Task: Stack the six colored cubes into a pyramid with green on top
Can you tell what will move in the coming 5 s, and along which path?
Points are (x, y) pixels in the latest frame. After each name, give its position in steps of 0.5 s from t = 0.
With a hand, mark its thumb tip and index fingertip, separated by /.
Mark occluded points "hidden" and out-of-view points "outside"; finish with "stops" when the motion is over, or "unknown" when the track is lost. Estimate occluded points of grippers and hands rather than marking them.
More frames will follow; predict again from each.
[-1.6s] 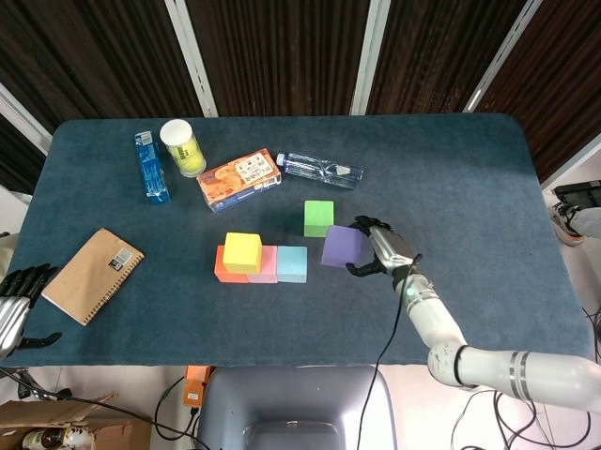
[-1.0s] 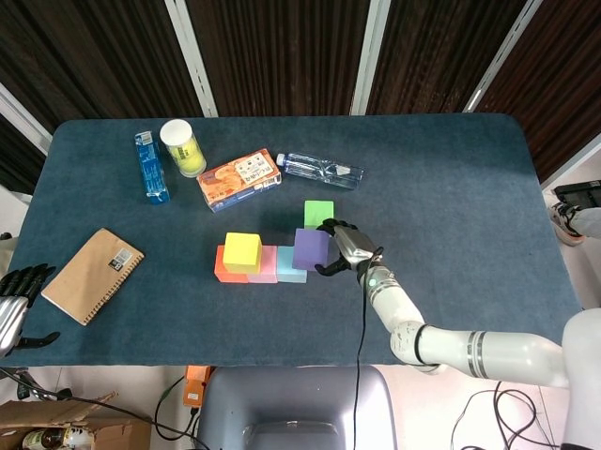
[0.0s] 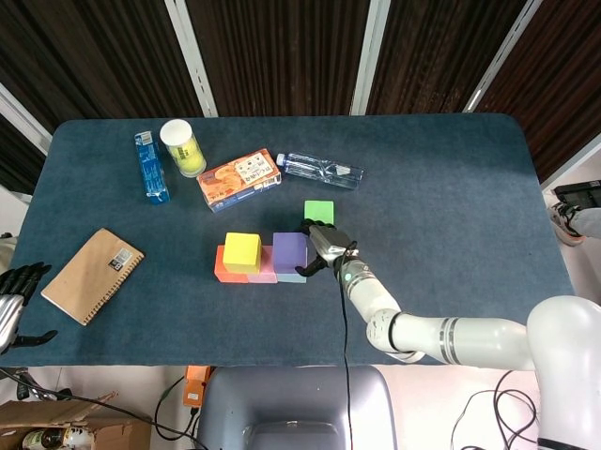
purple cube: (290, 253) (285, 253) (280, 252) (277, 253) stops
left robot hand: (56, 332)/(52, 265) (56, 332)/(51, 266) (56, 333)/(51, 267) (54, 333)/(49, 267) (53, 334)/(47, 267) (52, 334)/(45, 268) (52, 334)/(45, 268) (50, 332)/(43, 267) (46, 329)/(37, 264) (41, 327)/(30, 262) (37, 328)/(25, 263)
right robot hand: (297, 268)/(298, 231) (292, 268)/(294, 231) (287, 267)/(290, 231) (284, 268)/(286, 232) (281, 268)/(283, 232) (279, 269)/(282, 232) (282, 271)/(285, 227) (313, 245)/(318, 196) (338, 226)/(344, 177) (335, 234)/(339, 188) (328, 234)/(331, 199)

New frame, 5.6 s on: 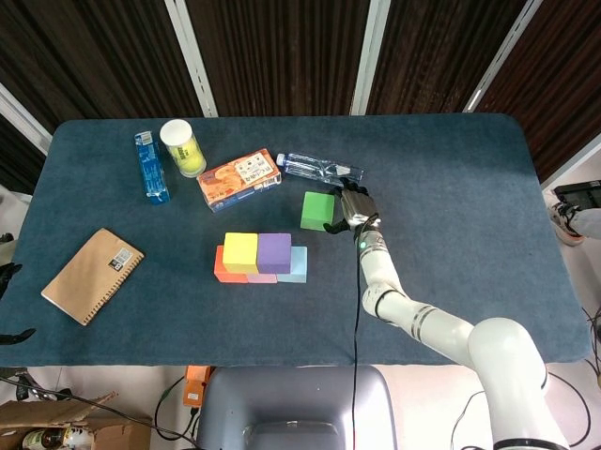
green cube: (317, 212) (293, 210) (268, 223) (263, 231) (261, 236) (259, 239) stops
left robot hand: (35, 330)/(22, 265) (34, 336)/(21, 270) (19, 345)/(3, 279) (17, 345)/(0, 280) (17, 345)/(0, 279) (17, 345)/(0, 279) (16, 344)/(0, 279) (15, 344)/(0, 279) (14, 343)/(0, 279) (13, 341)/(0, 277) (16, 349)/(0, 284)
right robot hand: (325, 225)/(330, 192) (305, 227)/(307, 188) (279, 240)/(280, 199) (273, 247)/(274, 207) (271, 251)/(273, 212) (269, 255)/(270, 217) (268, 256)/(269, 219) (267, 258)/(268, 219) (272, 258)/(271, 209) (311, 258)/(309, 201) (404, 267)/(399, 208)

